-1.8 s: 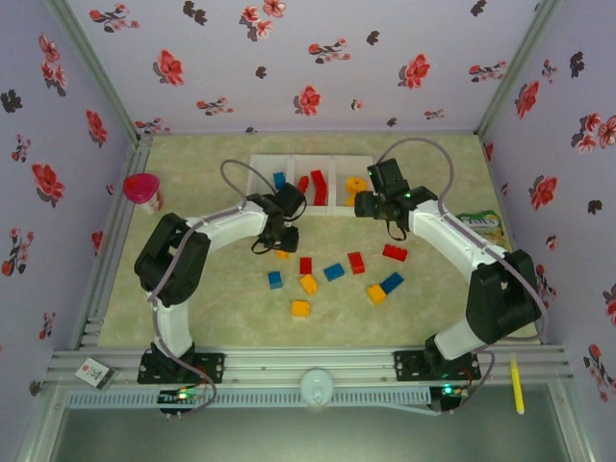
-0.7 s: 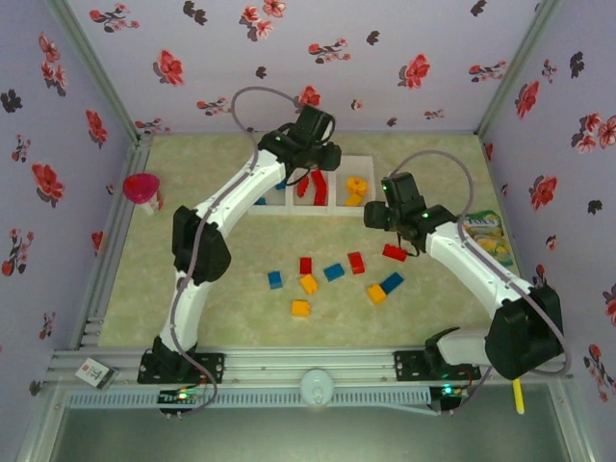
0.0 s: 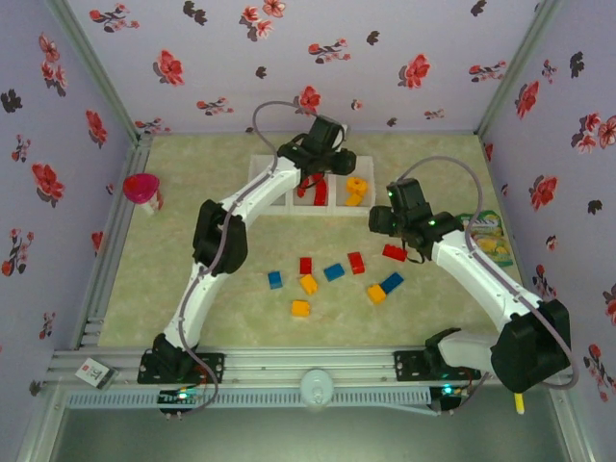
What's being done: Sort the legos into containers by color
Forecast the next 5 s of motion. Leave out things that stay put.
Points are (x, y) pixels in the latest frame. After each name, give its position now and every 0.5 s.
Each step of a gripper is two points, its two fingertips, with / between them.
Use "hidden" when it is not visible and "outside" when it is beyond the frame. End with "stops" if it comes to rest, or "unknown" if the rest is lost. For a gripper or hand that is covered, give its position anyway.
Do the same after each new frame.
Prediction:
yellow lego brick: (376, 294) (376, 294) (376, 294) (376, 294) (376, 294) (376, 294) (376, 294) (374, 293) (368, 290) (363, 288) hidden
robot's left gripper: (341, 161)/(350, 162) (341, 160)/(354, 161) (317, 165)/(333, 168) (295, 184)/(311, 187) (287, 186)/(304, 189) (286, 185)/(303, 189) (284, 186)/(301, 190) (283, 187)/(300, 190) (280, 187)/(297, 190) (278, 188)/(295, 191) (271, 189)/(289, 192)
robot's right gripper: (378, 217)/(402, 220) (380, 230)/(403, 232) (360, 276)/(383, 274) (359, 290)/(382, 288) (362, 293)/(384, 291) (360, 294)/(382, 292) (365, 296)/(385, 293) (360, 293)/(378, 290) (360, 291)/(377, 288) (353, 280)/(363, 278) (360, 232)/(370, 231)

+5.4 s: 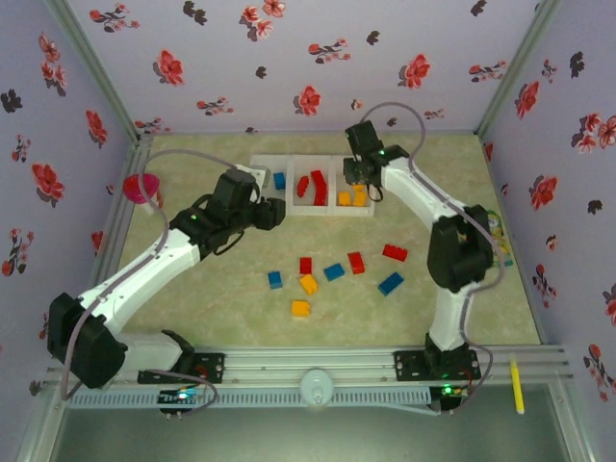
square blue lego brick: (275, 279) (275, 279) (275, 279) (275, 279) (276, 276) hidden hidden (266, 195) stops
robot's left gripper: (263, 203)/(280, 205) (249, 235)/(269, 234) (257, 275)/(281, 271) (266, 279)/(283, 277) (271, 267)/(281, 266) (256, 194)/(265, 193) (261, 175)/(270, 175) (256, 173)/(276, 173) (244, 176)/(266, 176) (240, 183)/(263, 183) (236, 184)/(260, 183)
robot's right gripper: (354, 174)/(363, 174) (347, 171)/(366, 170) (342, 195)/(363, 193) (346, 203)/(368, 202) (344, 208)/(365, 207) (338, 219)/(359, 218) (346, 231)/(368, 230) (339, 253)/(360, 249) (325, 272)/(346, 265) (324, 275)/(345, 268) (326, 271)/(338, 267)

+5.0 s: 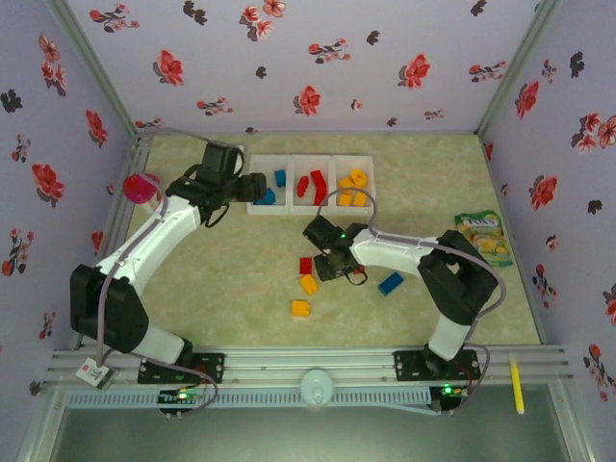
robot's left gripper: (236, 184)/(260, 183) (232, 184)/(256, 183) (223, 189)/(248, 189) (216, 196)/(242, 195) (212, 202)/(238, 202) (222, 212)/(249, 212) (263, 261)/(289, 261) (293, 277)/(317, 277) (298, 282)/(321, 283) (302, 284)/(322, 286) (310, 275)/(325, 277)
robot's right gripper: (326, 272)/(338, 267) (319, 244)/(332, 240) (289, 198)/(301, 194) (273, 179)/(285, 175) (255, 164)/(275, 159) (278, 173)/(300, 168) (320, 195)/(343, 193) (350, 196)/(373, 197) (356, 200)/(379, 201) (357, 203)/(380, 205) (357, 205)/(381, 206)

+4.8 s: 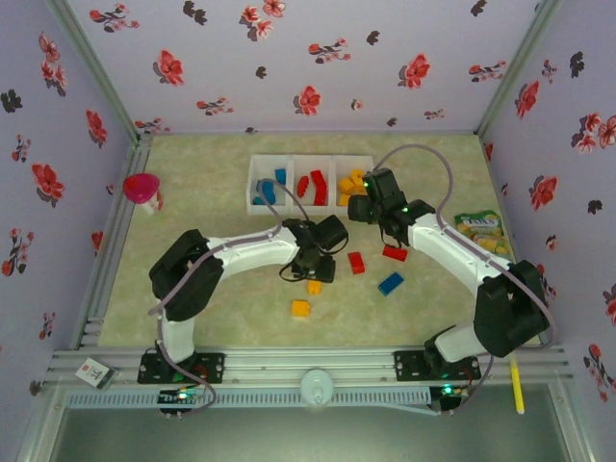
yellow lego brick: (314, 285) hidden hidden hidden hidden (361, 196) stops
long blue lego brick: (391, 283) (391, 283) (391, 283) (391, 283) (391, 283) (391, 283) (391, 283) hidden hidden (390, 280) (380, 264)
robot's left gripper: (310, 275)/(326, 277) (311, 278)/(322, 281) (320, 256)/(327, 258) (339, 175)/(347, 177) (343, 167)/(357, 169) (333, 160)/(353, 165) (309, 178)/(330, 184) (298, 193)/(318, 200) (296, 193)/(317, 200) (296, 192)/(317, 199) (291, 193)/(312, 200)
robot's right gripper: (357, 205)/(380, 206) (359, 205)/(383, 206) (383, 210)/(407, 214) (388, 226)/(411, 231) (386, 239)/(408, 245) (385, 249)/(410, 258) (384, 269)/(406, 280) (377, 273)/(396, 283) (378, 272)/(399, 283) (385, 272)/(402, 280) (385, 272)/(394, 275)

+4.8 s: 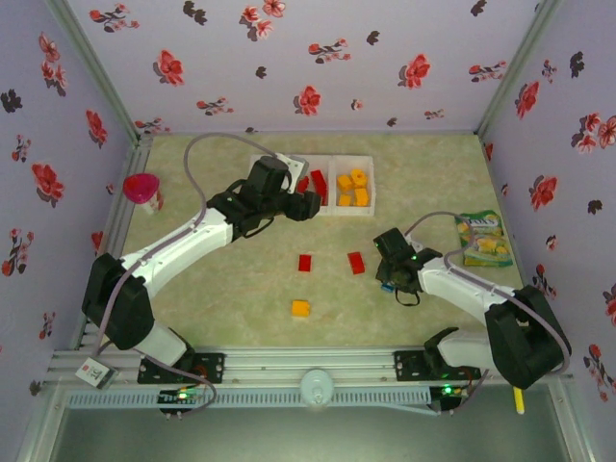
long blue lego brick: (391, 280) (364, 240) hidden hidden (262, 180) stops
robot's left gripper: (296, 192)/(317, 199) (276, 202)/(298, 208) (255, 234)/(277, 241) (252, 243)/(274, 248) (247, 247)/(269, 250) (265, 282)/(287, 285) (286, 298)/(309, 301) (290, 306)/(311, 310) (295, 308)/(309, 311) (296, 256)/(309, 258) (311, 189)/(323, 192)
robot's right gripper: (387, 273)/(399, 278) (365, 245)/(374, 247) (304, 180)/(312, 179) (265, 167)/(274, 166) (272, 179)/(290, 176) (320, 198)/(342, 194) (336, 203)/(359, 202) (345, 209)/(368, 208) (350, 210)/(374, 210) (371, 223)/(395, 225) (379, 228)/(402, 231)

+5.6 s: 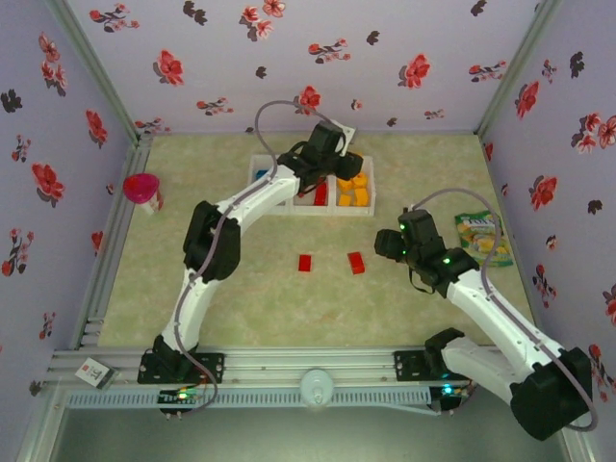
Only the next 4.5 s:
yellow lego brick: (354, 162) (352, 188) (352, 188) (352, 188) (352, 188) (352, 188) (352, 188) (352, 188) (352, 188) hidden
red lego brick: (356, 263) (356, 263) (356, 263) (356, 263) (356, 263) (355, 260) (343, 239) (323, 206) (311, 187) (310, 188)
robot's left gripper: (346, 158)/(356, 162) (340, 158)/(358, 164) (290, 184)/(310, 196) (269, 225)/(287, 237) (275, 226)/(293, 239) (277, 224)/(294, 236) (276, 223)/(294, 235) (273, 223)/(291, 234) (274, 225)/(292, 233) (295, 258)/(313, 261)
robot's right gripper: (383, 238)/(406, 243) (380, 246)/(402, 251) (365, 249)/(387, 251) (349, 259)/(369, 258) (350, 260)/(367, 258) (351, 259)/(362, 258) (341, 231)/(351, 230) (314, 183)/(324, 182) (310, 177)/(328, 175) (346, 188)/(366, 188)

